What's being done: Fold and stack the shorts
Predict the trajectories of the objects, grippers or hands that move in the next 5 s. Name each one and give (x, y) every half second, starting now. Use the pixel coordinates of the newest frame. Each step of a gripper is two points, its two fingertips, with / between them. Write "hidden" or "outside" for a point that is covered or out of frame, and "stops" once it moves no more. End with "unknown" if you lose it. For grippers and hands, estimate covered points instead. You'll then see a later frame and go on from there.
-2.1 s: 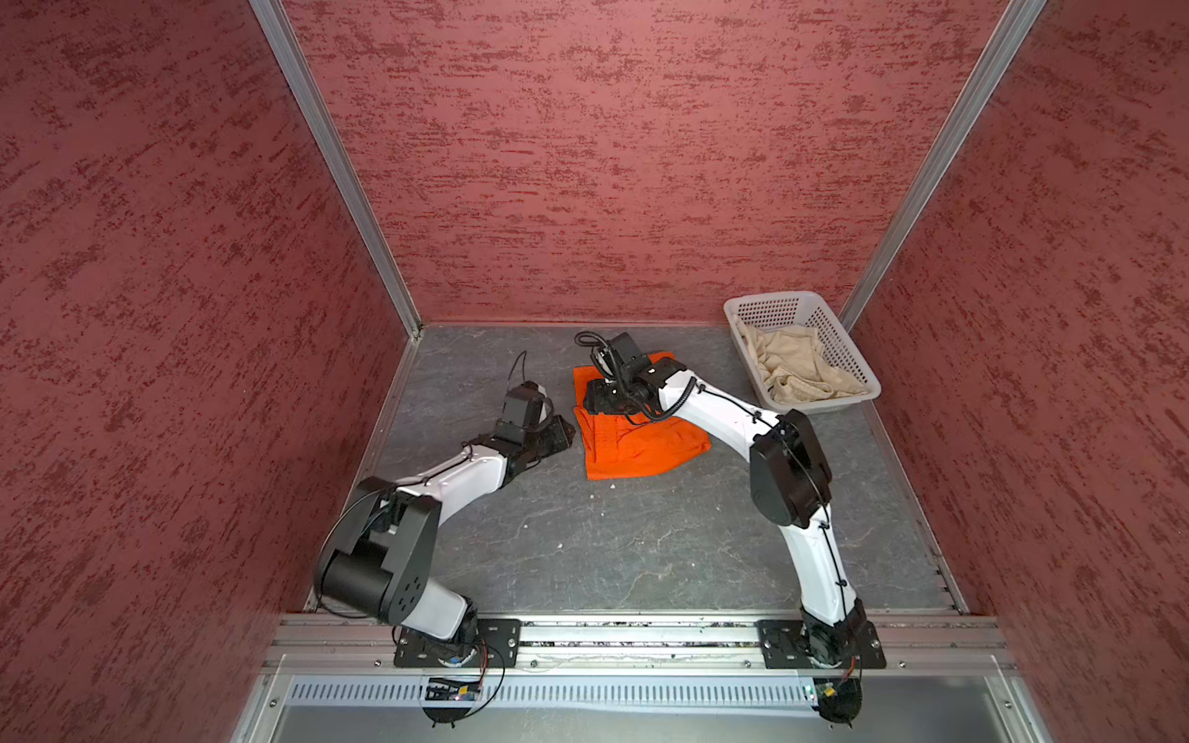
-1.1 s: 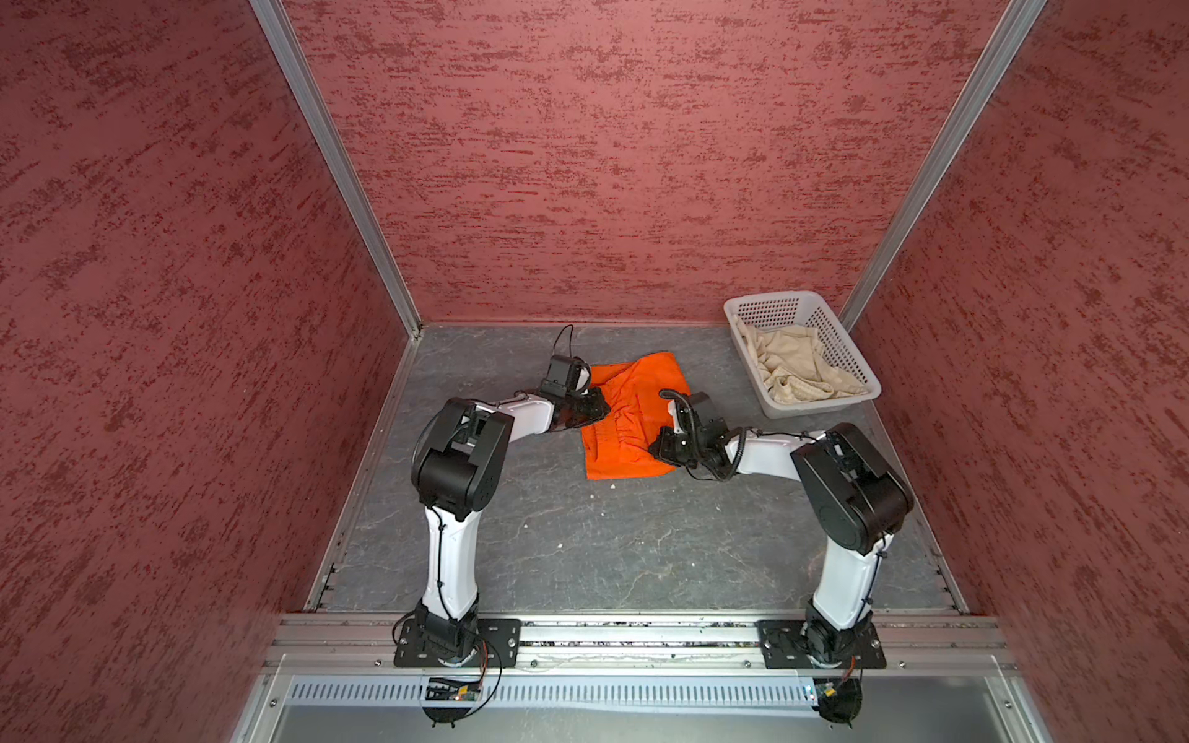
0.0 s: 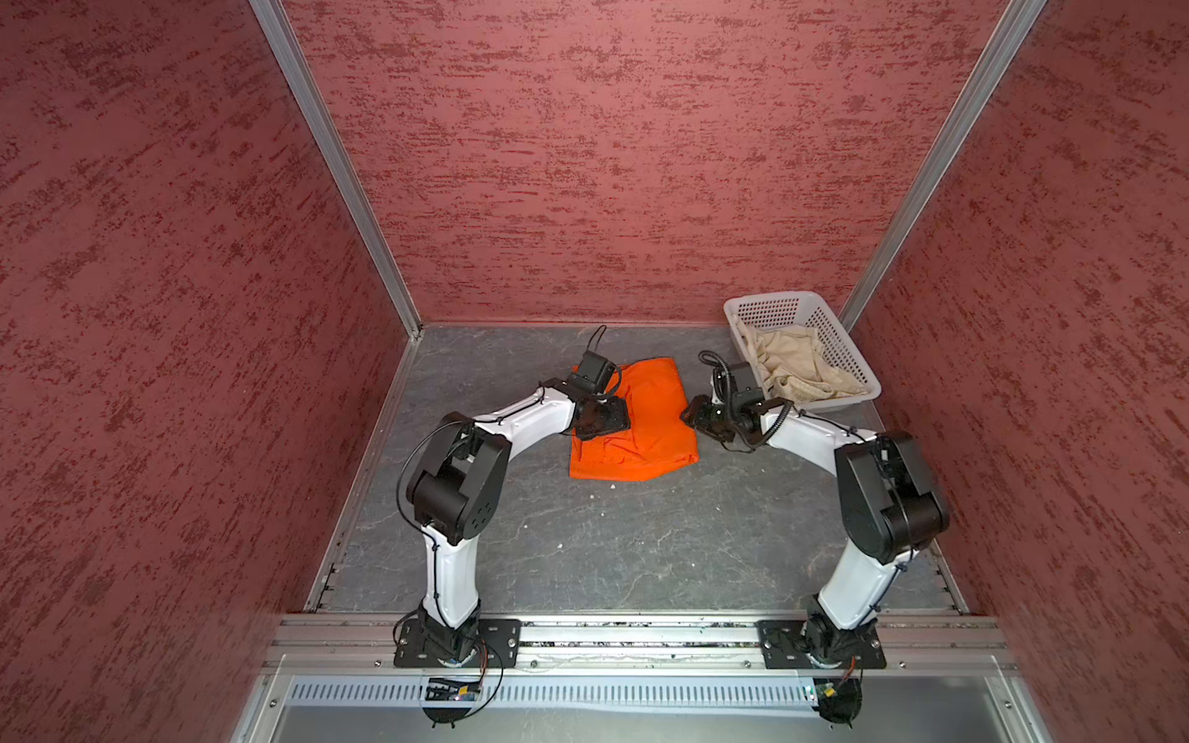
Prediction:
orange shorts: (633, 424) (617, 418) (552, 409) (537, 411) (530, 405) (513, 396) (496, 386) (487, 383) stops
robot's left gripper: (603, 430)/(629, 423) (577, 422)/(601, 413) (504, 412)/(530, 398) (496, 395)/(532, 387) (484, 400)/(511, 394) (449, 386)/(474, 375) (451, 351)/(487, 340) (535, 363)/(575, 363) (560, 400)/(597, 399) stops
robot's right gripper: (681, 416)/(697, 424) (685, 422)/(703, 431) (687, 418)/(704, 426) (689, 412)/(707, 420) (691, 415)/(709, 423) (692, 415)/(710, 423) (696, 387)/(715, 395) (774, 330)/(800, 338) (783, 365)/(812, 377) (786, 382)/(794, 386) (810, 320)/(810, 320)

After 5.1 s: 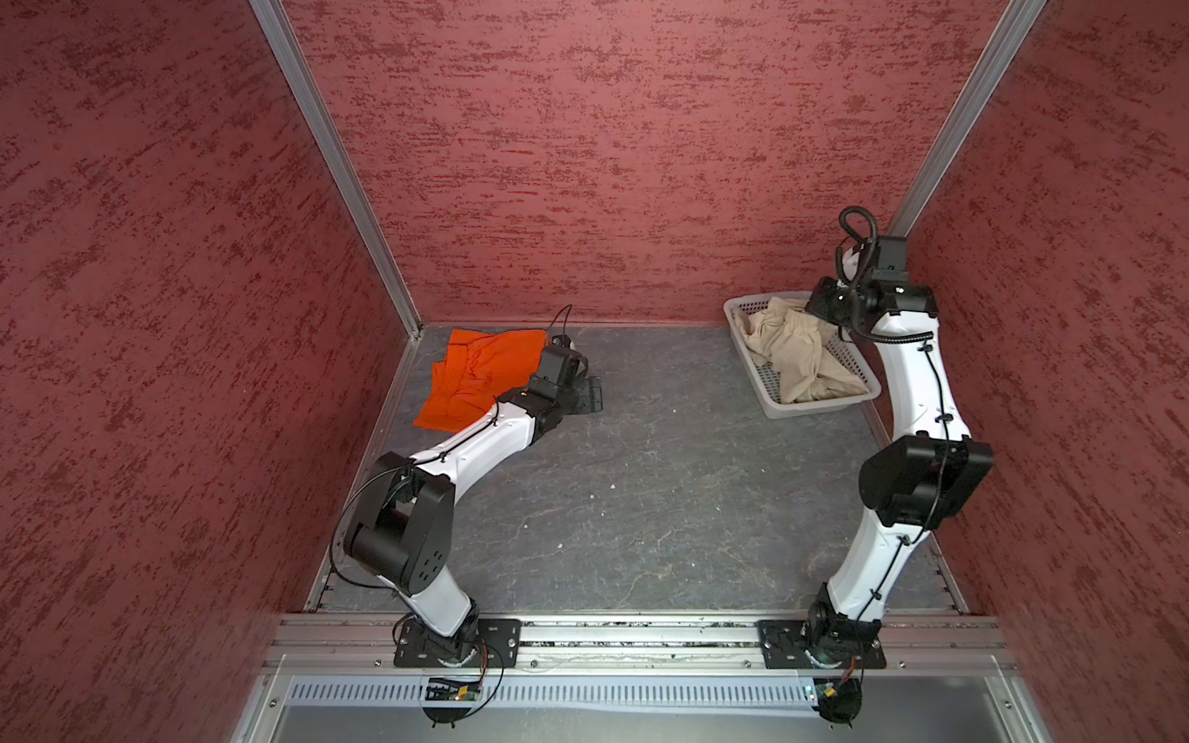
beige shorts: (801, 353) (793, 293) (799, 279) (714, 364) (637, 371) (639, 424) (652, 442) (658, 444) (656, 444) (647, 432) (638, 415)
robot's left gripper: (560, 391)/(597, 389) (552, 360)/(592, 359) (564, 349)/(602, 358) (567, 337)/(604, 350) (497, 333)/(540, 334) (537, 369)/(572, 380) (595, 401)/(619, 422) (610, 420)/(633, 438) (611, 418)/(634, 435) (607, 415)/(631, 432) (577, 353)/(610, 372)
robot's right gripper: (818, 302)/(819, 302) (855, 180)/(855, 180) (891, 103)/(891, 103) (791, 147)/(791, 147) (636, 213)/(636, 213) (673, 393)/(673, 393) (692, 456)/(713, 457) (709, 471)/(739, 480) (695, 483)/(727, 483) (696, 470)/(697, 470) (676, 288)/(677, 288)

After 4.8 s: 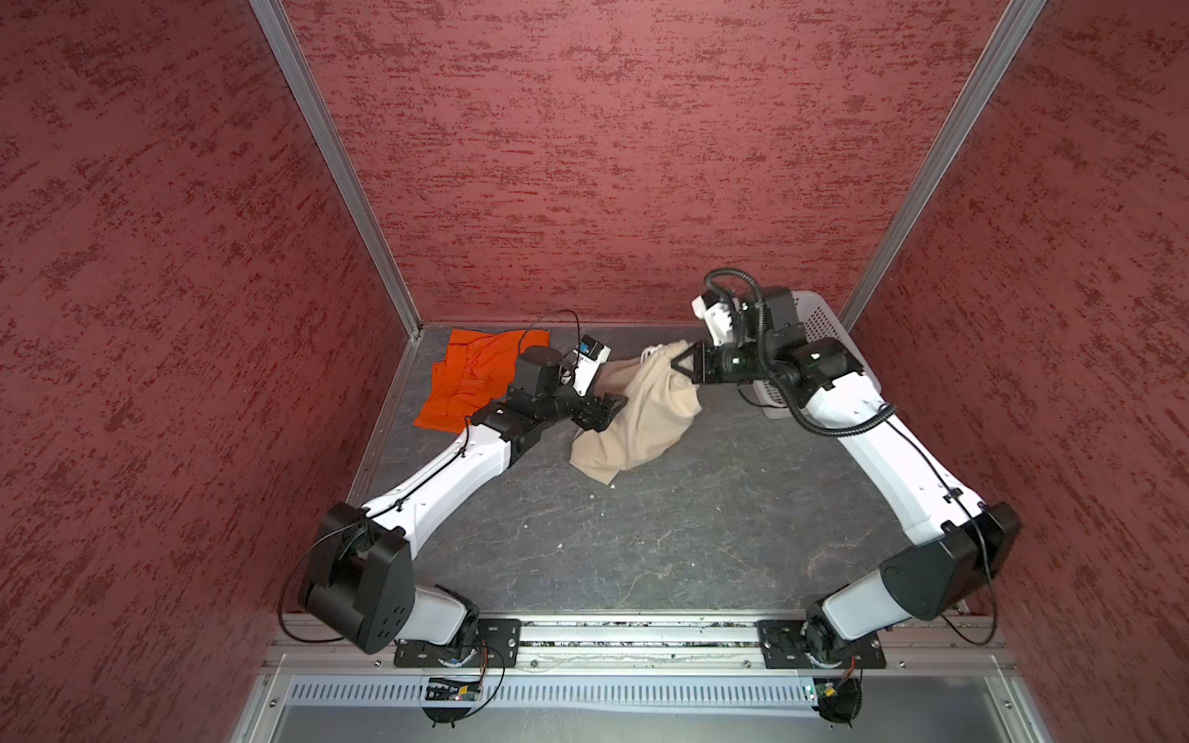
beige shorts: (637, 412) (639, 420) (642, 426) (645, 429) (648, 422) (674, 372) (692, 341) (689, 338) (687, 340) (701, 350) (681, 362)
robot's left gripper: (596, 381)/(625, 400) (565, 346)/(599, 365) (577, 396)/(606, 418) (602, 415)/(625, 439) (607, 416)/(630, 441) (609, 401)/(633, 426) (616, 409)/(639, 436) (631, 425)/(652, 455) (637, 413)/(655, 434) (616, 414)/(616, 414) (505, 357)/(506, 357)
robot's right gripper: (673, 364)/(674, 364) (684, 246)/(685, 246) (662, 407)/(665, 409) (669, 416)/(682, 425) (677, 400)/(678, 400) (703, 268)/(704, 268) (726, 221)/(727, 221) (718, 225)/(718, 225) (714, 222)/(715, 223) (744, 225)/(745, 226) (774, 274)/(775, 275)

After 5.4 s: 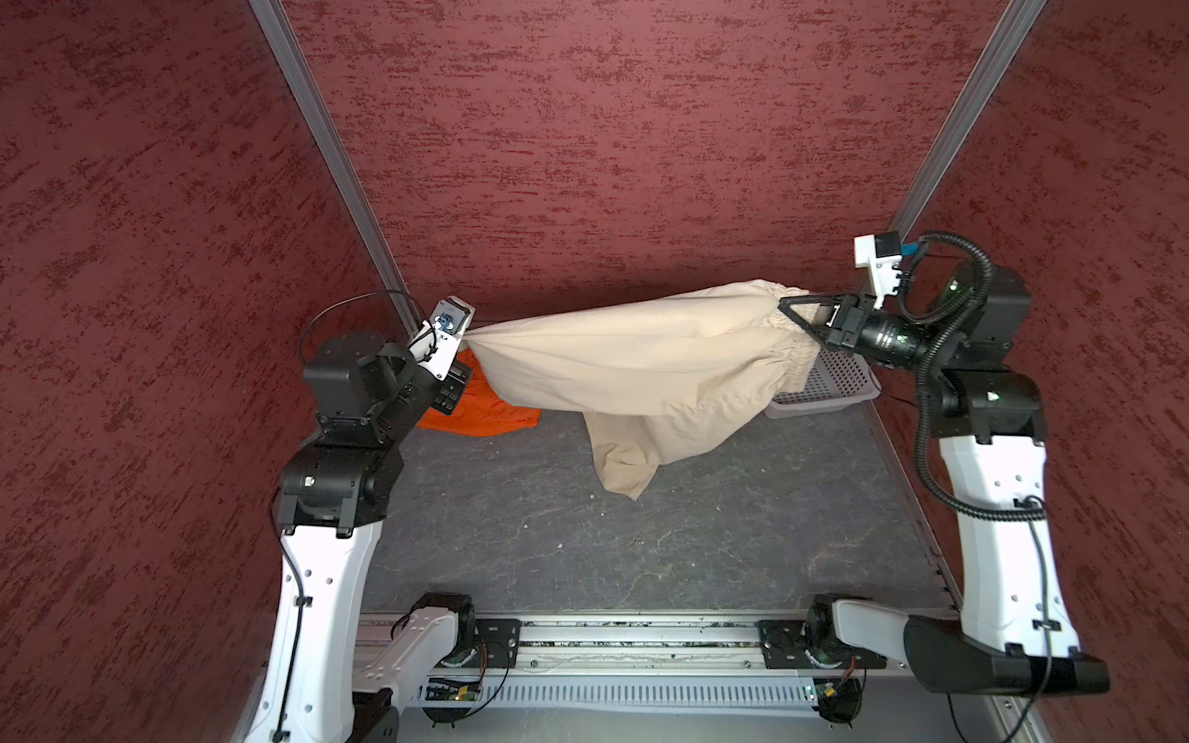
beige shorts: (652, 370) (636, 378) (614, 327) (625, 367) (641, 438) (641, 456) (639, 459) (642, 463) stops
robot's left gripper: (454, 336)/(455, 337) (459, 316)/(460, 316) (439, 247)/(440, 248) (512, 421)/(512, 421) (531, 516)/(531, 517) (528, 518)/(529, 553) (597, 470)/(610, 485) (613, 455)/(618, 457) (597, 460)/(604, 461) (596, 450)/(596, 450) (574, 487)/(575, 487)
robot's right gripper: (785, 301)/(785, 302) (760, 298)/(761, 298) (718, 223)/(718, 223) (717, 403)/(718, 404) (734, 481)/(735, 481) (749, 493)/(767, 509) (749, 520)/(764, 534) (753, 518)/(754, 519) (765, 536)/(781, 549) (733, 482)/(744, 490) (738, 500)/(751, 508)

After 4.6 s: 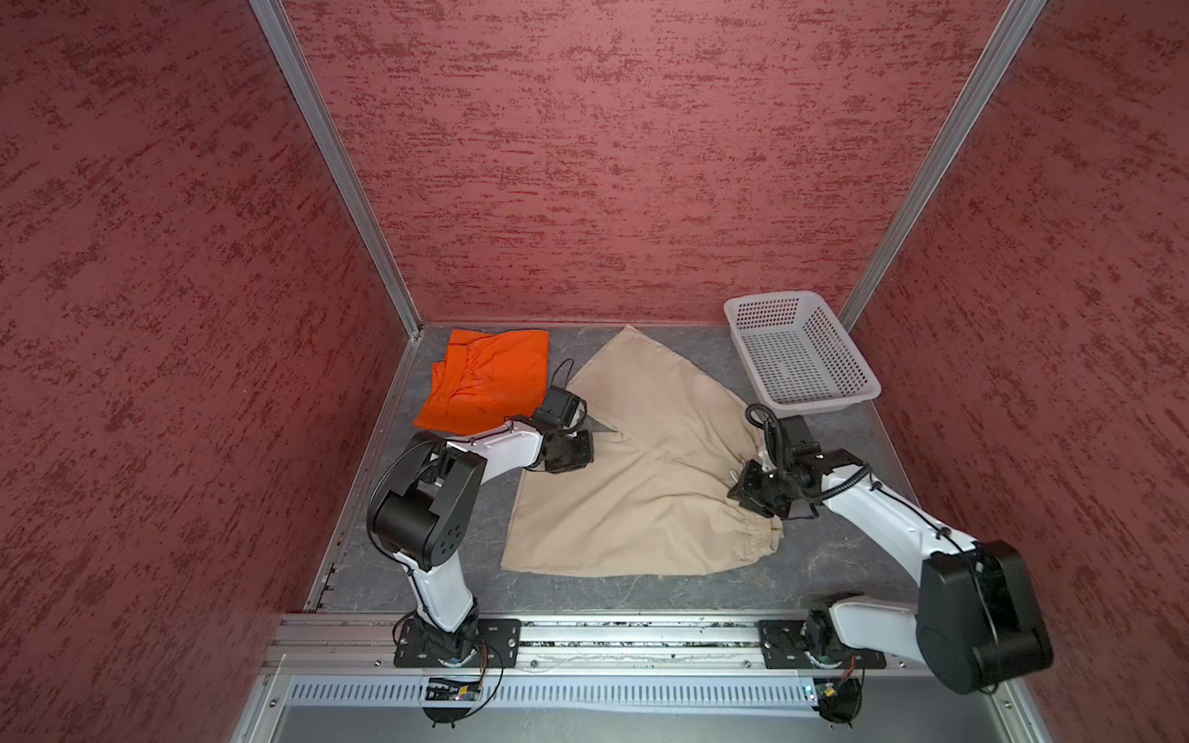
white plastic basket: (801, 351) (801, 351) (801, 351) (801, 351) (801, 351) (804, 351) (815, 350) (825, 349) stops
robot's left gripper: (588, 460)/(589, 460) (574, 492)/(574, 492) (572, 395)/(573, 395) (577, 407)/(577, 406) (561, 407)/(562, 407) (574, 385)/(579, 383) (578, 391)/(583, 390) (574, 433)/(586, 429) (542, 487)/(553, 481) (537, 471)/(545, 465) (539, 457)/(547, 452)
robot's right gripper: (728, 495)/(739, 502) (738, 494)/(752, 502) (715, 412)/(727, 416) (687, 399)/(698, 402) (688, 386)/(700, 390) (697, 339)/(712, 344) (722, 335)/(737, 341) (719, 351)/(734, 358) (752, 441)/(767, 453) (772, 463)/(787, 484) (764, 491)/(779, 516)

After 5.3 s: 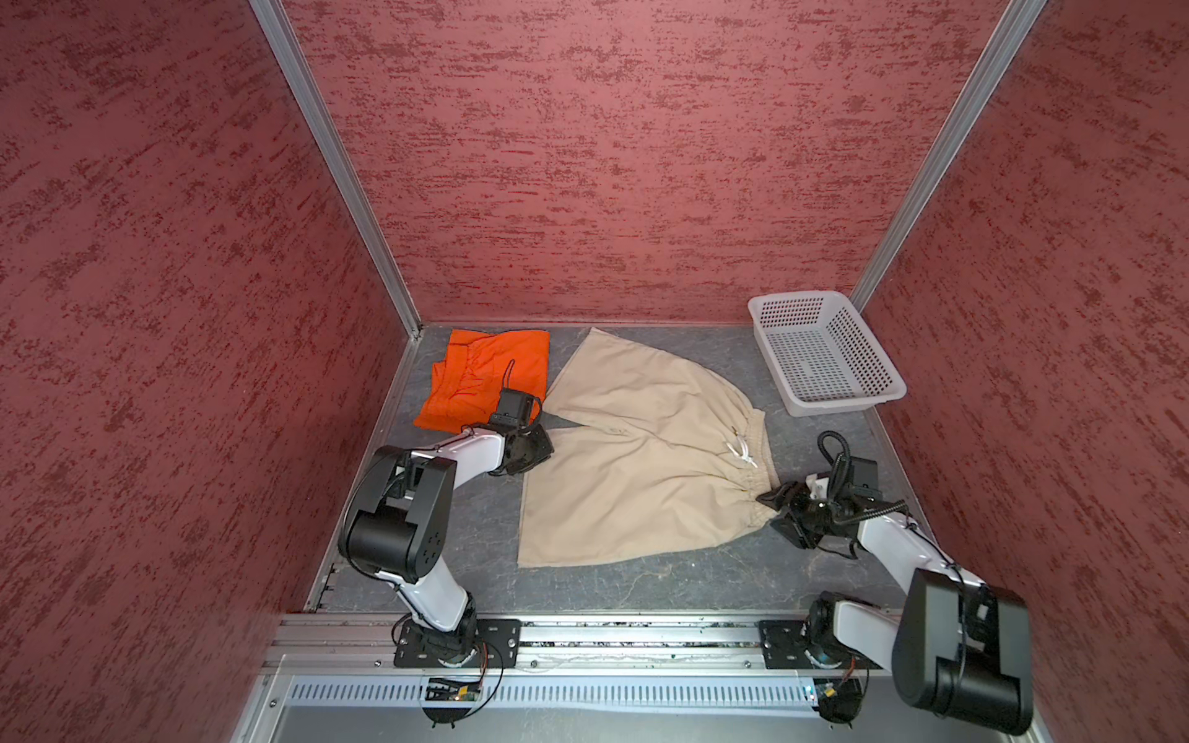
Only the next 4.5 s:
beige shorts: (641, 457) (641, 457) (641, 457) (642, 457) (643, 457) (644, 457) (649, 459) (657, 461) (671, 458) (672, 440)
robot's left gripper: (539, 456)/(547, 452) (539, 456)/(548, 451) (531, 462)/(550, 446) (519, 531)/(531, 505) (524, 577)/(534, 553) (523, 582)/(530, 564) (522, 566)/(522, 565) (516, 560)/(517, 559) (511, 506)/(512, 506) (533, 416)/(534, 416)
robot's right gripper: (756, 499)/(769, 522) (753, 507)/(754, 507) (757, 506)/(757, 506) (757, 504)/(758, 505) (757, 503)/(757, 504) (757, 502)/(757, 503) (757, 508)/(758, 509) (773, 524)/(774, 525) (781, 536)/(782, 537) (784, 515)/(785, 516)

